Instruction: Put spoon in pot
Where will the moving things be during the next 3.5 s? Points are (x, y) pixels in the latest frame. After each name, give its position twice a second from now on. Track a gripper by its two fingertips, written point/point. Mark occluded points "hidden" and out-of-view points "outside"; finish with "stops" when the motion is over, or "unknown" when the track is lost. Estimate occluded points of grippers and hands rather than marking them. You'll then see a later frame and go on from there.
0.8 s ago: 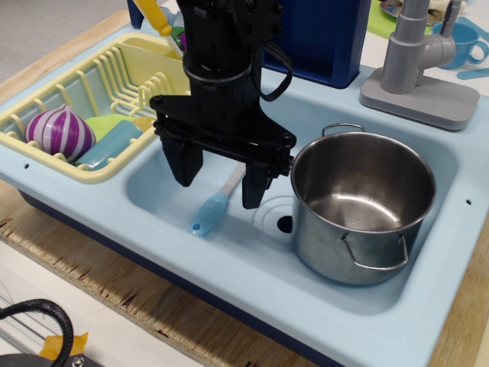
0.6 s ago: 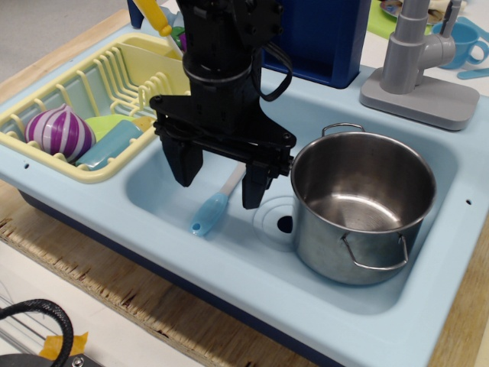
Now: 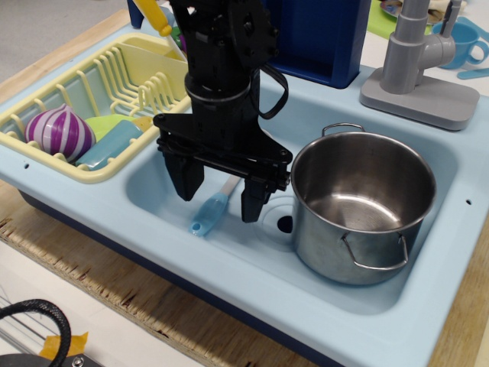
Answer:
gray spoon with blue handle: (233, 181) (234, 182) (239, 183) (236, 167) (232, 135) (239, 112) (284, 163) (319, 187)
black robot gripper: (186, 200)/(249, 222) (185, 209)/(241, 228) (200, 216)/(236, 227) (199, 202)/(228, 212) (186, 171)/(216, 186) (180, 149)/(208, 169) (222, 189)/(248, 215) (258, 203)/(285, 231)

